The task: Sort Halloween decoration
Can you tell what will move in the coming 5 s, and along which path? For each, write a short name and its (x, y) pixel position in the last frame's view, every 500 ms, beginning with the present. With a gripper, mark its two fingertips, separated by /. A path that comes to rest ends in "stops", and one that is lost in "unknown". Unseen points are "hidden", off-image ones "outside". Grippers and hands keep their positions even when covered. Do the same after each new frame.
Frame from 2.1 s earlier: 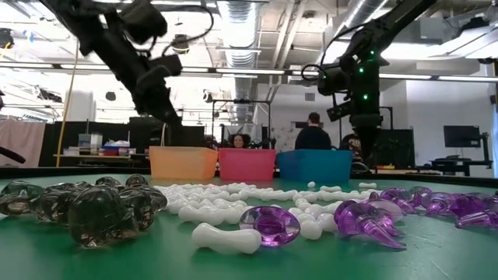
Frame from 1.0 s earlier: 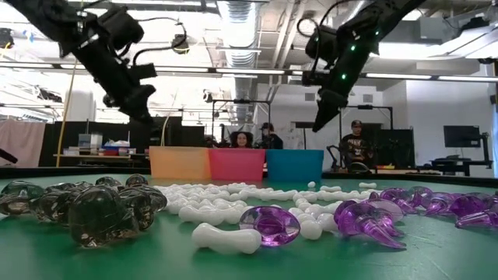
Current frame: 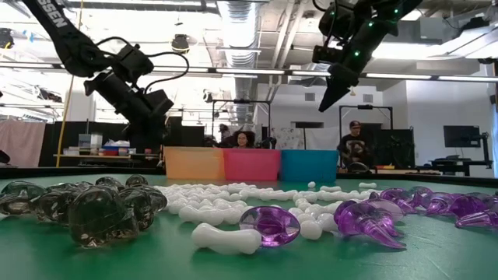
robot's left gripper: (169, 143)/(169, 143) (164, 95)/(164, 95) (165, 77)/(168, 70) (164, 79)/(169, 70) (164, 79)/(169, 69) (166, 78)/(171, 68) (175, 85)/(181, 75) (181, 77)/(186, 66) stops
robot's right gripper: (319, 110)/(319, 110) (375, 120)/(375, 121) (361, 145)/(369, 151) (354, 162)/(361, 162) (362, 173)/(368, 169) (357, 172)/(365, 168) (364, 173)/(371, 167) (352, 181)/(359, 174) (376, 191)/(382, 185) (374, 203)/(377, 197) (368, 210)/(369, 208)

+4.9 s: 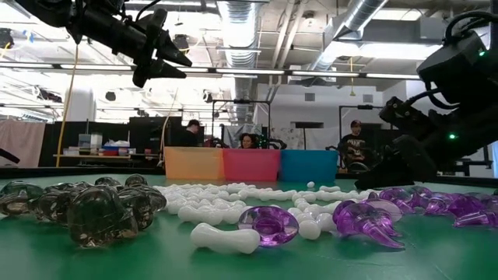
small white toy bone: hidden hidden (323, 181) (301, 183) (296, 184) (297, 184) (297, 183) (295, 181) stops
robot's right gripper: (368, 210)/(369, 207) (361, 197)/(362, 196) (321, 139)/(322, 139) (298, 131)/(300, 133) (278, 169)/(286, 169) (295, 190)/(303, 188) (302, 193)/(304, 193) (296, 181)/(297, 181) (293, 133)/(294, 134) (290, 162)/(288, 162) (291, 167)/(287, 166)

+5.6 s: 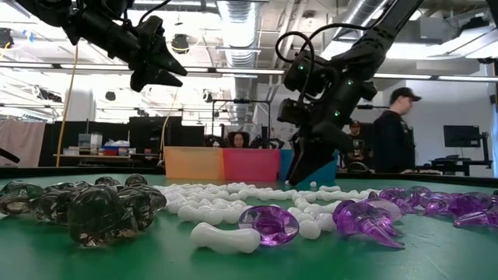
small white toy bone: (293, 183) (294, 182) (300, 169) (296, 125) hidden hidden hidden hidden hidden hidden hidden
robot's right gripper: (292, 185)/(289, 184) (298, 188)/(298, 188) (295, 166)/(295, 166) (296, 123)/(296, 123) (300, 126)/(302, 127) (303, 124)/(298, 127) (318, 150)/(307, 150) (320, 175)/(304, 172) (323, 189)/(306, 185) (321, 191)/(317, 190) (318, 182)/(316, 182)

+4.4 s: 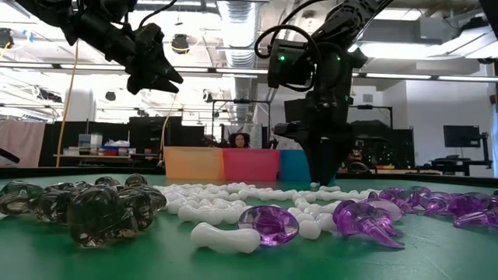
robot's right gripper: (323, 191)/(315, 189) (318, 187)/(317, 187) (309, 149)/(308, 148) (296, 146)/(295, 150) (305, 171)/(306, 169) (315, 174)/(318, 172) (308, 190)/(312, 187) (324, 209)/(326, 208) (322, 197)/(322, 197) (305, 140)/(307, 140) (314, 130)/(316, 131)

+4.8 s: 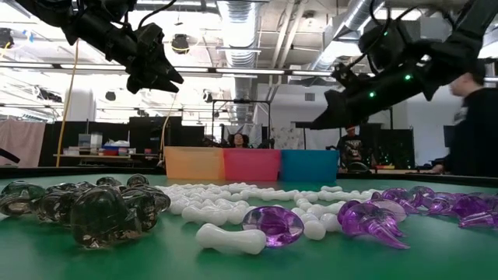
small white toy bone: (331, 189) (331, 189) (331, 189) (331, 189) (331, 189) (331, 189) (331, 189) (327, 183) (321, 174) (317, 168) hidden
robot's right gripper: (310, 127)/(312, 127) (310, 131)/(316, 132) (303, 96)/(304, 103) (305, 129)/(303, 136) (326, 164)/(323, 166) (333, 171)/(328, 173) (328, 190)/(321, 189) (331, 203)/(329, 202) (323, 191)/(322, 191) (302, 138)/(302, 139) (309, 121)/(310, 122)

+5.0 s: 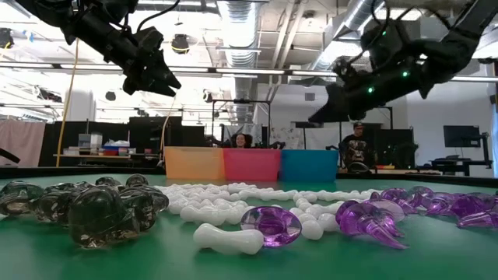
robot's left gripper: (172, 94)/(178, 87) (172, 94)/(178, 87) (169, 98)/(174, 92) (170, 97)/(175, 90) (170, 97)/(175, 90) (169, 98)/(174, 92) (169, 98)/(175, 91) (183, 79)/(189, 70) (185, 76)/(190, 66) stops
robot's right gripper: (309, 121)/(310, 122) (313, 134)/(316, 134) (307, 115)/(307, 122) (363, 142)/(357, 149) (384, 154)/(375, 157) (359, 156)/(355, 159) (366, 155)/(362, 158) (385, 177)/(376, 173) (384, 173)/(376, 171) (382, 180)/(369, 180) (391, 190)/(375, 189)

